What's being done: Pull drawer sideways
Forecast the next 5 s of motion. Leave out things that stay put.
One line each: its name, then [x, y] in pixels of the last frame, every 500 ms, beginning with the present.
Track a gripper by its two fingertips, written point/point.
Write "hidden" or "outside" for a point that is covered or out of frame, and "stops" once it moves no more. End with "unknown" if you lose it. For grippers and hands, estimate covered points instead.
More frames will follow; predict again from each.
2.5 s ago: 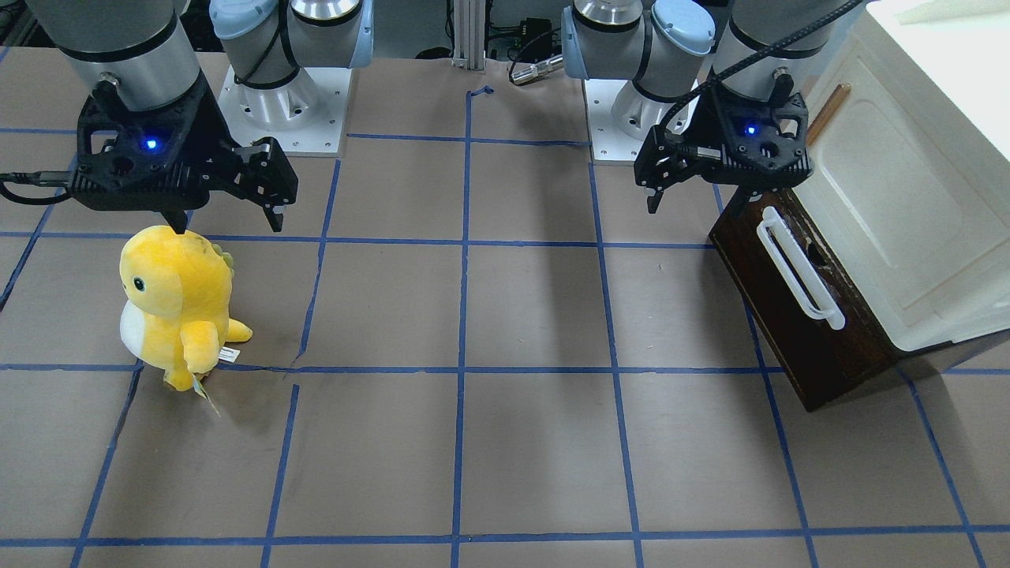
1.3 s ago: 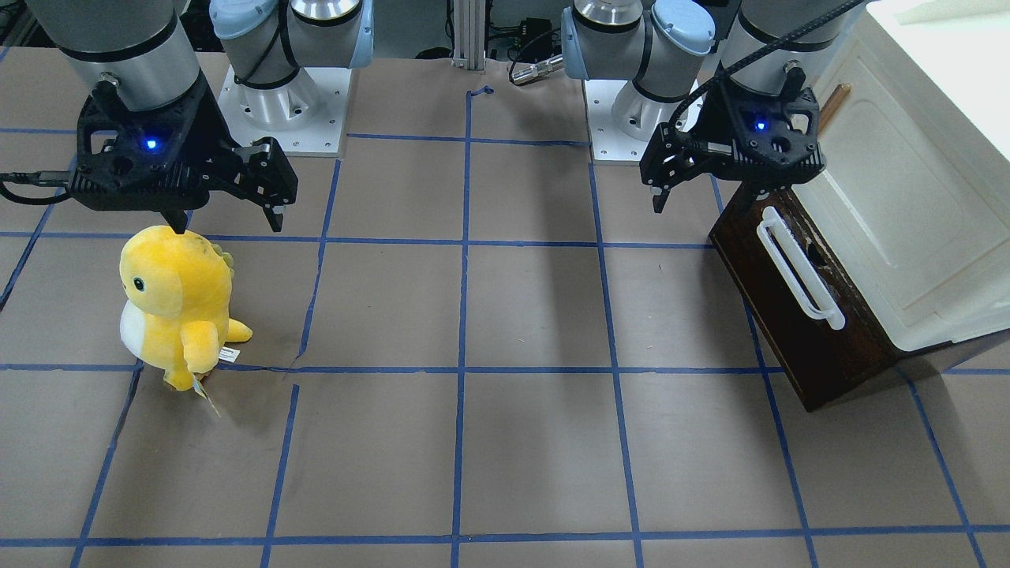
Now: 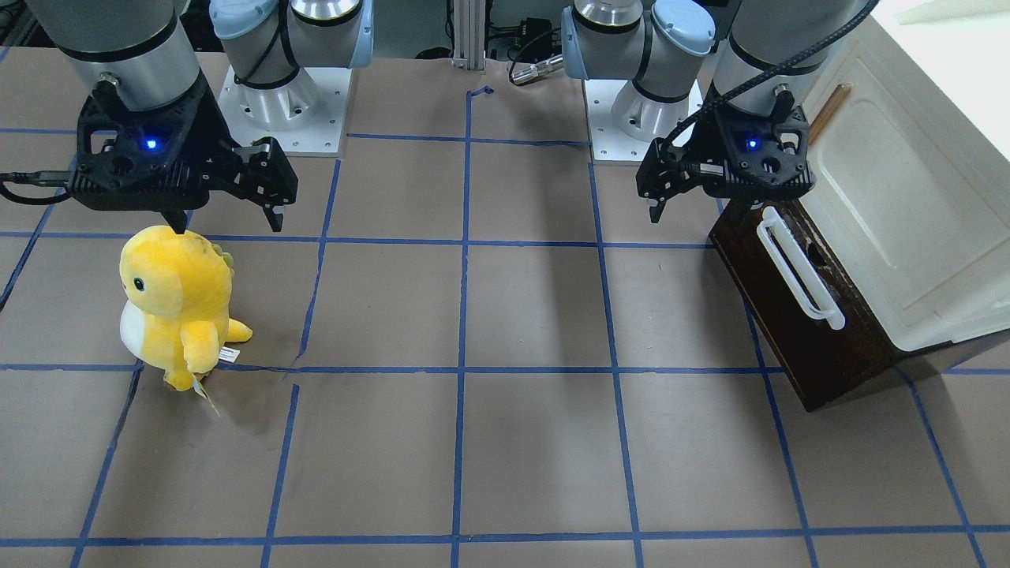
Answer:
robot's left gripper: [730, 221]/[656, 219] [739, 227]/[666, 230] [750, 240]/[680, 253] [737, 269]/[671, 281] [751, 280]/[690, 301] [779, 280]/[721, 308] [800, 280]/[743, 308] [805, 280]/[755, 305] [804, 277]/[760, 301] [799, 265]/[757, 291] [801, 262]/[761, 290]

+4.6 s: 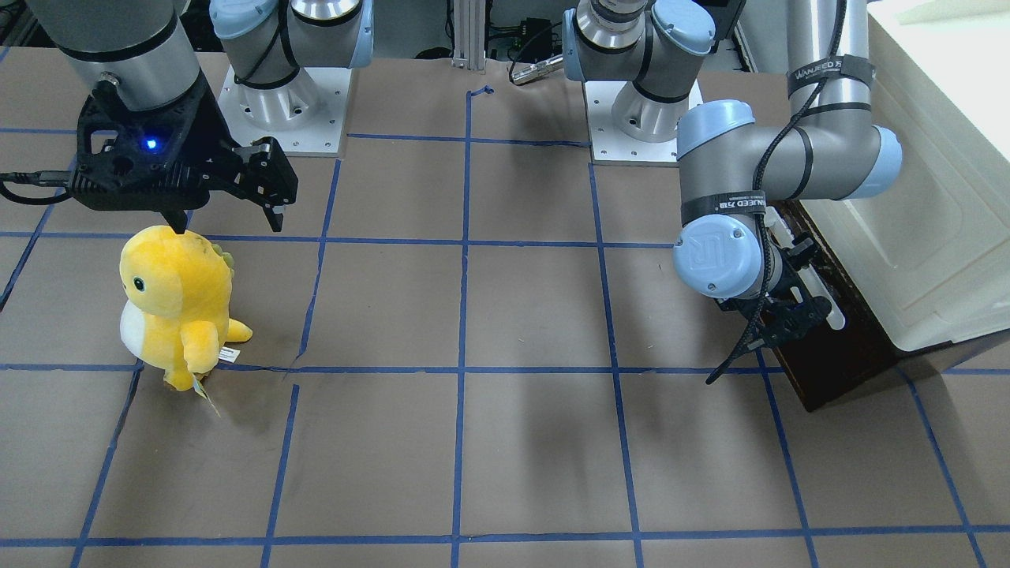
robot's left gripper: [800, 263]/[758, 290] [800, 263]/[760, 290] [798, 264]/[759, 290] [794, 261]/[759, 285] [793, 261]/[759, 283] [793, 262]/[761, 282] [792, 263]/[765, 280] [792, 262]/[768, 278] [790, 261]/[772, 272] stops

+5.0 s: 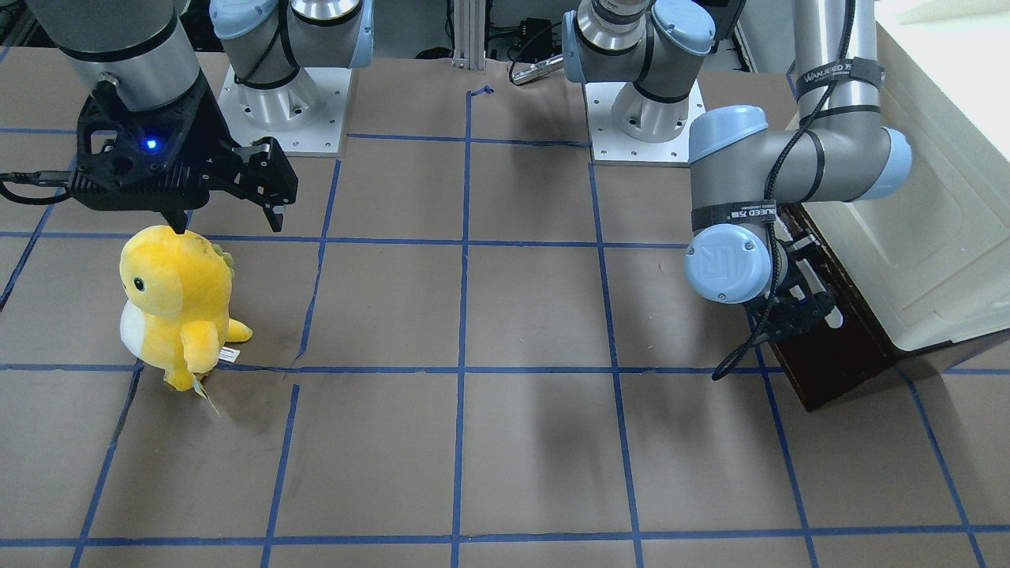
dark wooden drawer with white handle: [846, 278] [845, 278] [844, 279] [842, 279] [838, 280] [835, 280] [831, 281] stops
robot's left gripper: [786, 261]/[777, 267] [783, 264]/[774, 270] [782, 265]/[773, 271] [783, 263]/[774, 269] [780, 264]/[771, 270] [773, 269]/[764, 274] [766, 270]/[757, 276] stops

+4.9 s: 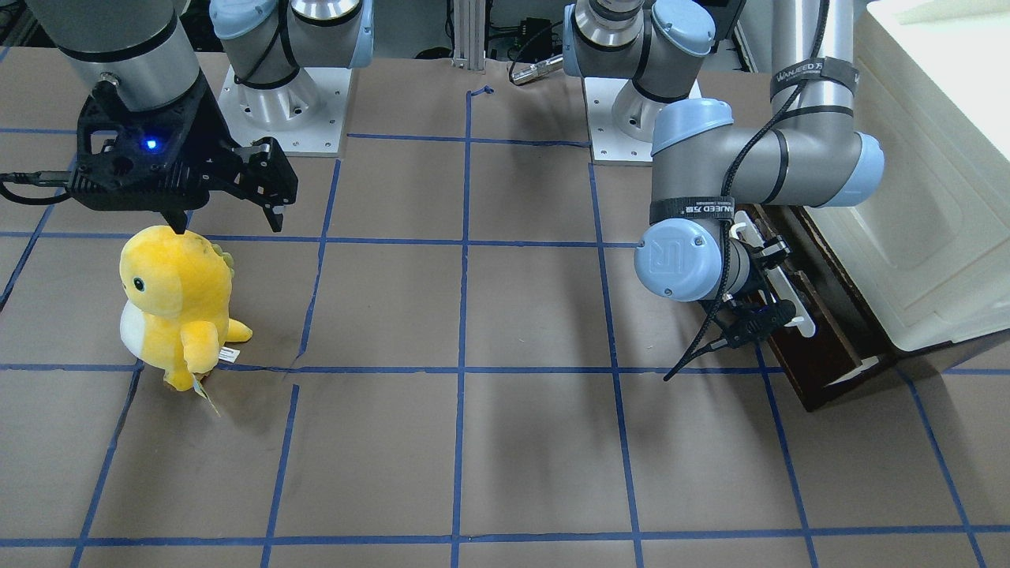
dark wooden drawer with white handle: [825, 281] [822, 281] [819, 281] [816, 281] [814, 282] [811, 283] [807, 285] [802, 287] stops
robot's left gripper: [760, 269]/[751, 275] [755, 270]/[746, 276] [751, 270]/[741, 276] [747, 270]/[738, 276] [745, 271]/[737, 277] [742, 273]/[733, 279] [734, 277]/[726, 284] [728, 280]/[719, 286] [719, 288]/[711, 294] [718, 289]/[709, 295] [721, 281]/[713, 288]

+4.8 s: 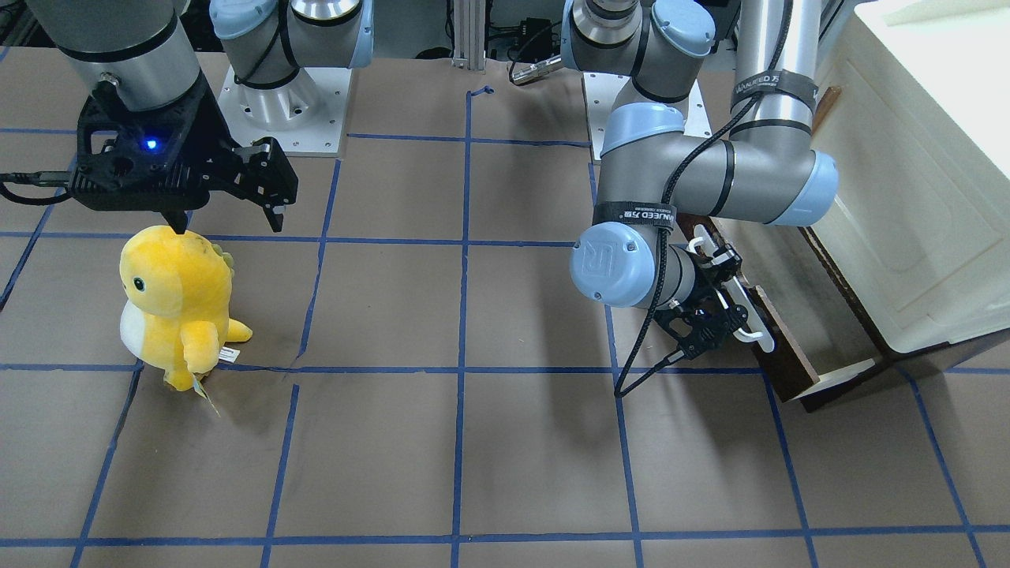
robot's left gripper: [719, 285]/[711, 292] [721, 281]/[712, 287] [717, 285]/[708, 291] [711, 286]/[702, 292] [708, 285]/[700, 292] [707, 284]/[696, 293] [724, 263]/[675, 301] [713, 258]/[651, 293] [725, 239]/[645, 253] [737, 208]/[661, 219] [742, 207]/[666, 208]

